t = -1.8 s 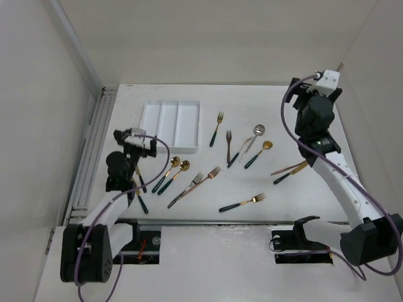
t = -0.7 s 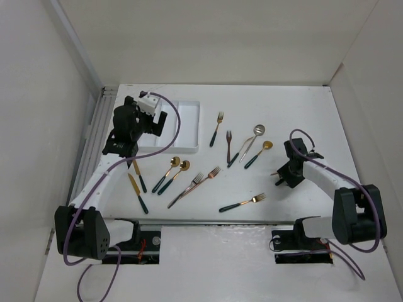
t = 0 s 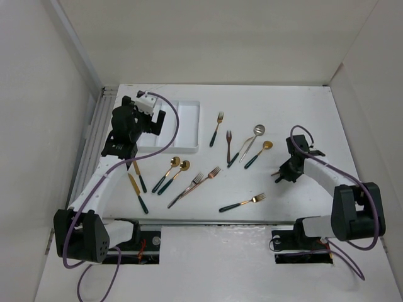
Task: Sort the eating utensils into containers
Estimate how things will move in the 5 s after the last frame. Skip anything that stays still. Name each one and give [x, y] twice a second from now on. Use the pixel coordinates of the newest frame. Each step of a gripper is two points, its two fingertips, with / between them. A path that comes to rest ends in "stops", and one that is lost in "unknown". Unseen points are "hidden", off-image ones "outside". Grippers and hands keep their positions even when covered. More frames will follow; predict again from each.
gold knife with green handle: [292, 171] [262, 121] [212, 81] [195, 74] [189, 77] [186, 80] [174, 85] [153, 102] [144, 117] [144, 124] [144, 126]
robot's left gripper: [137, 107]/[160, 117] [163, 113]/[180, 127] [186, 100]/[192, 118] [192, 102]/[195, 121] [196, 101]/[197, 112] [197, 106]/[198, 109] [187, 106]/[188, 107] [149, 125]/[152, 126] [142, 139]/[145, 140] [143, 139]/[149, 140] [131, 131]/[140, 133]
robot's right gripper: [283, 176]/[284, 177] [270, 133]/[272, 134] [202, 99]/[204, 98] [195, 95]/[196, 93] [190, 98]/[191, 97] [187, 99]/[188, 98] [182, 105]/[193, 95] [203, 99]/[216, 94] [212, 95]/[225, 91] [213, 97]/[226, 93] [214, 99]/[229, 96]

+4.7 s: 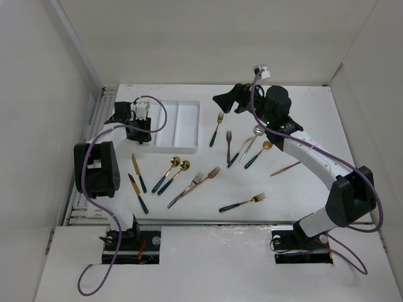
gold knife with green handle: [144, 126] [144, 126] [144, 126] [144, 126] [144, 126] [144, 126] [144, 125] [145, 119] stops
gold knife with green handle: [139, 173] [139, 173] [139, 173] [139, 173] [143, 173] [149, 171] [152, 163] [155, 151] [159, 154] stops
white three-compartment tray: [169, 126] [169, 126] [169, 126] [169, 126] [169, 126] [169, 126] [170, 123] [170, 114] stops
robot's left gripper: [143, 137]/[150, 139] [133, 149]/[142, 154] [142, 180]/[149, 186] [141, 180]/[148, 184] [140, 181]/[147, 184] [143, 180]/[146, 181] [145, 165]/[147, 167] [150, 140]/[152, 141] [150, 156]/[151, 157] [146, 158]/[153, 164] [152, 160]/[157, 163]
robot's right gripper: [214, 97]/[227, 93] [211, 106]/[225, 102] [207, 116]/[222, 111] [210, 118]/[225, 113] [211, 119]/[226, 114] [211, 120]/[227, 115] [209, 117]/[225, 112] [205, 115]/[221, 108] [192, 113]/[207, 109] [196, 124]/[210, 120] [196, 113]/[212, 111]

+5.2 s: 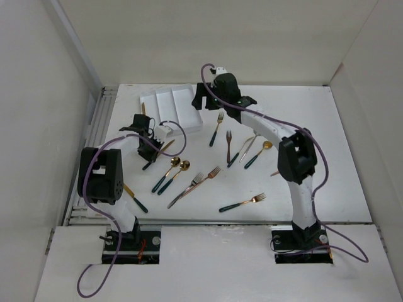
gold knife with green handle: [159, 155] [158, 158] [159, 140] [161, 120] [154, 111] [154, 115] stops
white three-compartment tray: [170, 111] [170, 111] [170, 115] stops
robot's left gripper: [153, 160]/[154, 161] [152, 162]/[153, 164] [154, 152]/[156, 153] [158, 127]/[160, 128] [153, 118]/[155, 117] [153, 121]/[156, 121] [141, 113]/[151, 113] [103, 140]/[111, 139] [62, 138]/[78, 131] [58, 136]/[74, 128] [58, 136]/[75, 128]
robot's right gripper: [193, 103]/[208, 102] [198, 121]/[205, 121] [201, 122]/[201, 122] [201, 132]/[201, 132] [201, 133]/[201, 133] [201, 133]/[201, 133] [190, 135]/[202, 137] [167, 145]/[184, 138] [135, 196]/[143, 185] [132, 206]/[138, 199] [135, 198]/[136, 198]

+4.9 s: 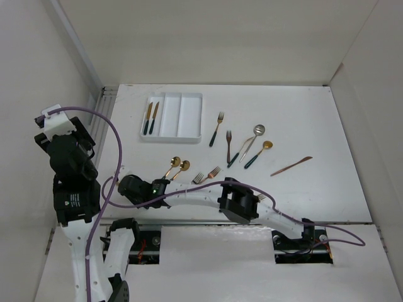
gold knife with green handle: [132, 196] [131, 198] [137, 134] [159, 90] [160, 100] [162, 98] [164, 99] [152, 103] [150, 109] [158, 116] [160, 116]
robot's left gripper: [58, 136]/[75, 128] [60, 136]/[79, 128] [86, 130]/[107, 127] [141, 126]/[156, 128] [158, 110]/[167, 111] [161, 113]/[169, 114] [166, 115]/[167, 115] [157, 113]/[159, 113] [150, 119]/[153, 119] [148, 118]/[158, 118] [142, 119]/[153, 126]
robot's right gripper: [135, 199]/[136, 197] [134, 201]/[134, 200] [139, 138]/[140, 138] [159, 94]/[160, 94] [161, 109]/[162, 110] [162, 104]/[162, 104] [162, 106]/[163, 106] [172, 107]/[178, 111] [184, 102]/[192, 104] [188, 108]/[197, 110] [204, 104]/[219, 106]

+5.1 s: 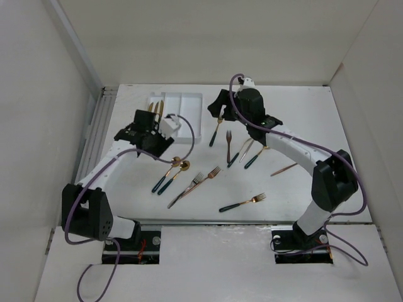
gold fork with green handle: [217, 129] [217, 129] [217, 129] [217, 129] [217, 120] [218, 108] [187, 100] [169, 109] [171, 119] stops
robot's left gripper: [152, 143]/[160, 152] [179, 136]/[187, 145] [211, 121]/[220, 127] [213, 131]/[221, 135] [217, 135]/[219, 136] [218, 125]/[220, 126] [175, 91]/[177, 91] [171, 115]/[173, 115] [168, 115]/[177, 115] [165, 138]/[173, 141] [165, 150]/[173, 154]
robot's right gripper: [208, 107]/[223, 109] [227, 119]/[240, 124] [252, 112]/[266, 119] [259, 115]/[273, 122] [259, 116]/[273, 123] [258, 118]/[273, 124] [245, 121]/[258, 126] [239, 119]/[252, 123] [242, 120]/[256, 124] [267, 134]/[280, 142] [283, 155]/[295, 165]

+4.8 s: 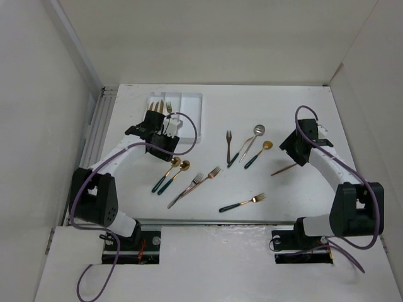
copper knife: [292, 165] [292, 165] [291, 164] [283, 158] [260, 138] [238, 118] [224, 113] [210, 111] [175, 107] [153, 108] [152, 116]
robot's left gripper: [163, 154]/[171, 159] [166, 146]/[174, 151] [166, 145]/[174, 150] [166, 142]/[174, 147] [182, 127]/[192, 136] [223, 121]/[230, 134] [224, 122]/[231, 132] [221, 125]/[222, 126] [159, 118]/[160, 118] [152, 115]/[154, 115] [151, 118]/[160, 119]
robot's right gripper: [284, 149]/[295, 159] [284, 163]/[294, 171] [290, 165]/[290, 165] [288, 160]/[288, 160] [277, 132]/[277, 132] [237, 116]/[237, 116] [228, 116]/[228, 116] [224, 117]/[224, 117] [221, 114]/[226, 116] [229, 111]/[232, 112] [235, 116]/[245, 121]

